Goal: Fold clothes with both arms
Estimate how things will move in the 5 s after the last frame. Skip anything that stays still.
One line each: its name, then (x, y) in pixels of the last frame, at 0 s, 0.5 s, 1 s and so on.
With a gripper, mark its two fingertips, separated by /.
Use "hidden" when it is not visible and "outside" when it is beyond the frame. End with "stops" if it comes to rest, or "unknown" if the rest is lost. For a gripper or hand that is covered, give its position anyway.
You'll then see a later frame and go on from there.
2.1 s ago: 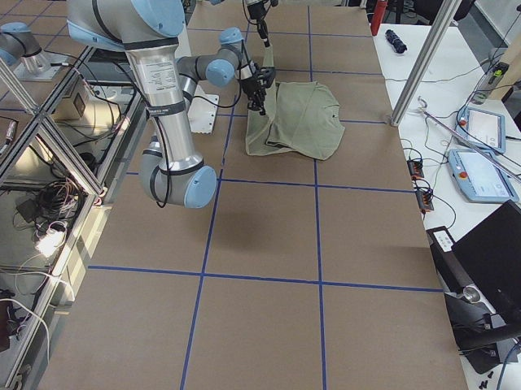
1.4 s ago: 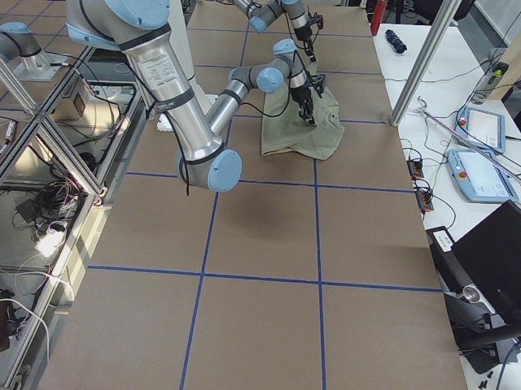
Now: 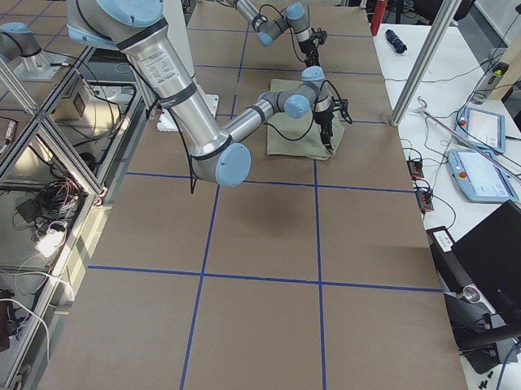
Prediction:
olive green shirt: (304, 120) (304, 120) (304, 120) (304, 120) (304, 119) (313, 111) (321, 103) (326, 100) (329, 99) stops
robot's left gripper: (317, 67)/(314, 74) (294, 66)/(291, 71) (277, 79)/(276, 82) (273, 83)/(272, 85) (273, 83)/(273, 83) (296, 69)/(296, 70) (337, 67)/(337, 68) (351, 62)/(351, 64) (344, 59)/(341, 67) (339, 60)/(335, 69) (338, 61)/(334, 70)
robot's right gripper: (330, 136)/(329, 148) (328, 130)/(327, 144) (328, 129)/(327, 143) (328, 129)/(327, 143) (328, 129)/(327, 143) (328, 129)/(327, 143) (326, 128)/(325, 142) (321, 124)/(320, 138) (321, 112)/(317, 126) (314, 117)/(310, 127) (308, 121)/(304, 130)

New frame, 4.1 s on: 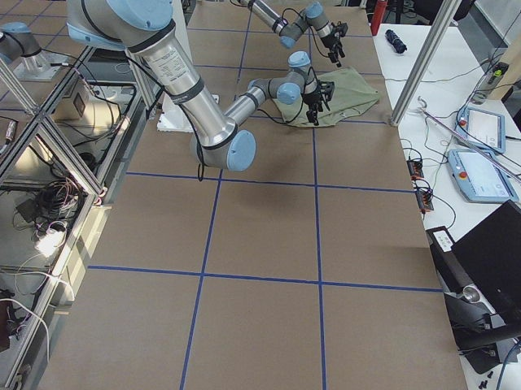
olive green shirt: (330, 98) (330, 98) (331, 98) (331, 98) (332, 97) (321, 104) (309, 110) (300, 115) stops
robot's left gripper: (342, 58)/(338, 67) (339, 61)/(334, 70) (338, 61)/(334, 70) (338, 61)/(334, 70) (338, 61)/(334, 70) (337, 63)/(333, 71) (336, 64)/(331, 72) (335, 65)/(330, 73) stops
robot's right gripper: (320, 112)/(315, 125) (312, 118)/(307, 128) (308, 122)/(304, 130) (306, 126)/(306, 127) (302, 123)/(302, 123) (269, 121)/(269, 121) (258, 120)/(256, 127) (256, 115)/(256, 128) (252, 121)/(256, 130) (251, 127)/(254, 131) (255, 129)/(255, 129)

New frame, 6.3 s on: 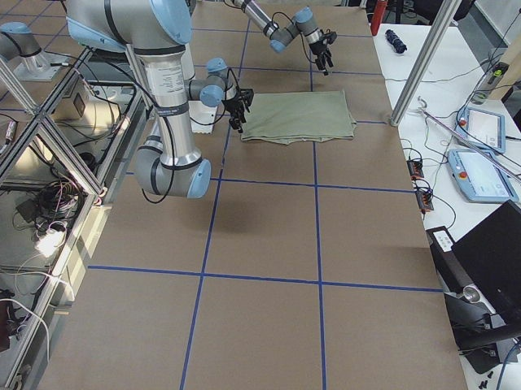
robot's left gripper: (331, 68)/(326, 76) (317, 68)/(313, 73) (278, 68)/(278, 71) (251, 85)/(255, 86) (242, 93)/(246, 95) (241, 95)/(245, 96) (241, 96)/(245, 97) (241, 98)/(245, 99) (244, 98)/(246, 99) (247, 97)/(247, 97) (244, 91)/(247, 93)
robot's right gripper: (245, 122)/(243, 132) (253, 107)/(250, 123) (258, 110)/(253, 128) (264, 110)/(257, 129) stops

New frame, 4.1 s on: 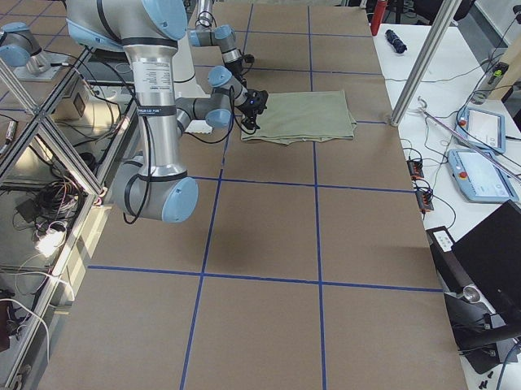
robot's right gripper: (265, 110)/(259, 128) (266, 110)/(259, 128) (266, 110)/(259, 129) (266, 110)/(259, 129) (266, 110)/(259, 129) (266, 110)/(259, 129) (266, 111)/(259, 129) (268, 114)/(261, 126) (265, 124)/(257, 134) (258, 126)/(250, 136) (256, 129)/(247, 139)

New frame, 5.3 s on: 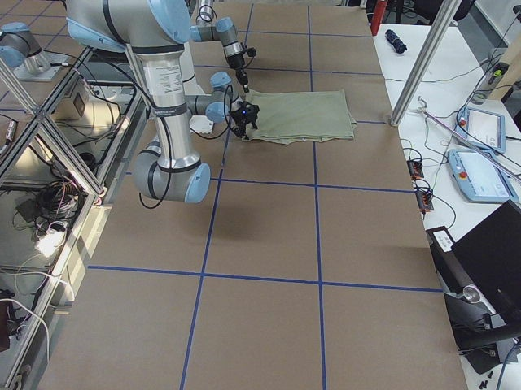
olive green shirt: (299, 117) (299, 117) (298, 116) (291, 114) (285, 112) (290, 114) (295, 115) stops
robot's left gripper: (247, 93)/(248, 93) (247, 93)/(247, 93) (245, 88)/(245, 88) (237, 70)/(237, 70) (246, 69)/(246, 69) (277, 78)/(277, 78) (296, 82)/(296, 83) (311, 81)/(311, 81) (313, 85)/(313, 85) (313, 81)/(313, 85) (315, 72)/(312, 80)
robot's right gripper: (257, 130)/(249, 139) (257, 130)/(256, 132) (257, 123)/(256, 124) (250, 107)/(249, 108) (253, 102)/(252, 103) (278, 112)/(277, 113) (299, 121)/(298, 122) (311, 123)/(310, 124) (316, 127)/(314, 129) (321, 120)/(316, 128) (313, 108)/(306, 120)

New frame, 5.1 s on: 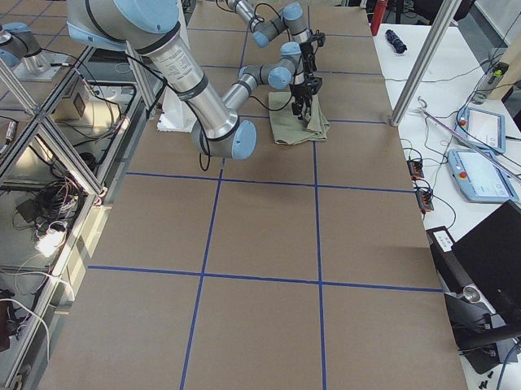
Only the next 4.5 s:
robot's left gripper: (315, 72)/(312, 80) (315, 72)/(312, 80) (315, 72)/(312, 80) (314, 70)/(311, 78) (315, 43)/(309, 52) (316, 6)/(308, 14) outside outside outside outside
robot's right gripper: (309, 108)/(302, 120) (304, 118)/(298, 128) (323, 129)/(319, 139) (342, 119)/(338, 131) (337, 121)/(337, 135) (323, 169)/(330, 189) (276, 232)/(279, 259) (262, 240)/(262, 268) stops

